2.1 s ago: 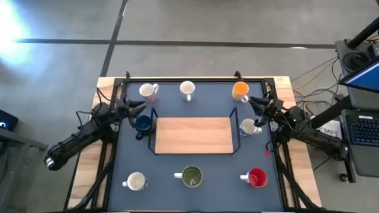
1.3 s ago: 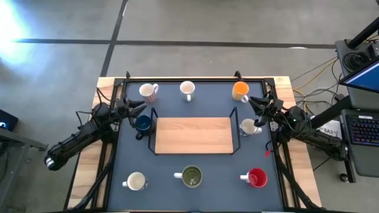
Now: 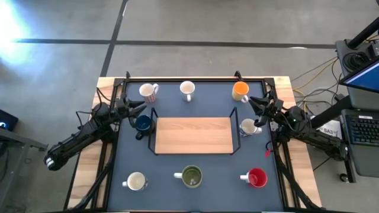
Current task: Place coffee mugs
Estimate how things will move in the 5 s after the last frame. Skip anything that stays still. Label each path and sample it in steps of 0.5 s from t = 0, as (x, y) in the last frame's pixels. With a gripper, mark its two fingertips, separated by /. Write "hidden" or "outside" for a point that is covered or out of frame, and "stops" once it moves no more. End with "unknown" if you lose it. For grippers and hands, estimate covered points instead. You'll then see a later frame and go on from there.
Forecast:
robot's right gripper: (250, 99)/(251, 97) (250, 99)/(251, 97) (250, 99)/(251, 97) (257, 95)/(257, 94) (248, 89)/(248, 87) (242, 93)/(244, 92) (235, 90)/(240, 89) (230, 88)/(234, 88) (228, 93)/(232, 93) (224, 87)/(227, 86) (231, 87)/(234, 86)

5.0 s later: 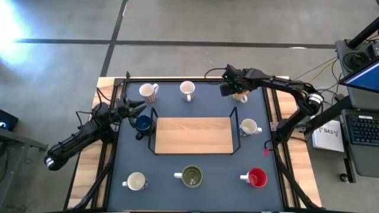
white mug with orange interior: (240, 92) (239, 93) (234, 91) (220, 93) (217, 114) (225, 121) stops
robot's right gripper: (231, 87)/(234, 86) (232, 91)/(234, 91) (225, 88)/(225, 88) (214, 93)/(214, 93) (210, 117)/(210, 117) (218, 127)/(218, 127) (221, 129)/(221, 129) (221, 127)/(222, 126) (220, 127)/(220, 127) stops

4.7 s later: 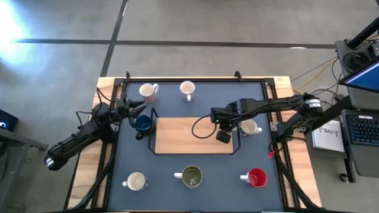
white mug with blue pattern: (249, 127) (249, 127) (249, 127) (249, 127) hidden hidden hidden hidden hidden hidden (221, 96)
robot's right gripper: (220, 127)/(220, 127) (215, 125)/(216, 122) (226, 123)/(227, 121) (240, 125)/(241, 123) (247, 137)/(248, 134) (245, 139)/(246, 133) (242, 135)/(243, 131) (243, 136)/(243, 136) (246, 129)/(246, 129) (245, 104)/(245, 104) (220, 99)/(220, 99)

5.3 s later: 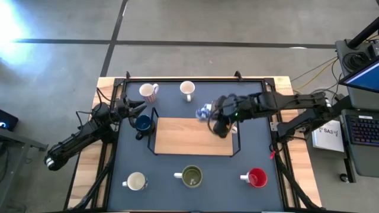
white mug with blue pattern: (205, 113) (213, 138) hidden hidden hidden hidden hidden hidden hidden hidden (226, 143)
robot's right gripper: (213, 115)/(213, 115) (219, 142)/(219, 142) (223, 145)/(223, 145) (225, 147)/(225, 146) (224, 149)/(224, 149) (222, 150)/(222, 149) (222, 150)/(222, 150) (223, 151)/(224, 148) (213, 140)/(214, 137) (209, 132)/(210, 129) (207, 131)/(208, 129)

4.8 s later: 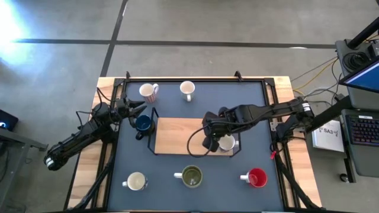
robot's left gripper: (145, 102)/(147, 106) (138, 93)/(139, 96) (139, 93)/(140, 95) (142, 94)/(144, 95) (138, 89)/(141, 90) (137, 87)/(140, 88) (137, 87)/(140, 88) (136, 87)/(138, 88) (135, 87)/(138, 88) (131, 88)/(134, 89) (127, 88)/(129, 89)
robot's right gripper: (208, 132)/(209, 129) (206, 128)/(208, 126) (206, 121)/(207, 120) (206, 108)/(208, 106) (200, 94)/(203, 90) (187, 93)/(189, 90) (182, 94)/(184, 91) (185, 94)/(185, 94) (191, 106)/(191, 106) (191, 125)/(191, 125) (196, 132)/(196, 132)

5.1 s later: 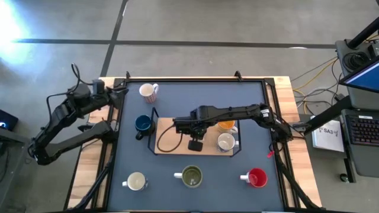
robot's right gripper: (195, 133)/(195, 133) (200, 131)/(200, 131) (202, 130)/(202, 130) (202, 130)/(202, 130) (202, 129)/(202, 129) (205, 131)/(205, 129) (201, 132)/(202, 130) (204, 133)/(205, 132) (201, 139)/(202, 137) (201, 136)/(202, 135) (202, 134)/(203, 132)

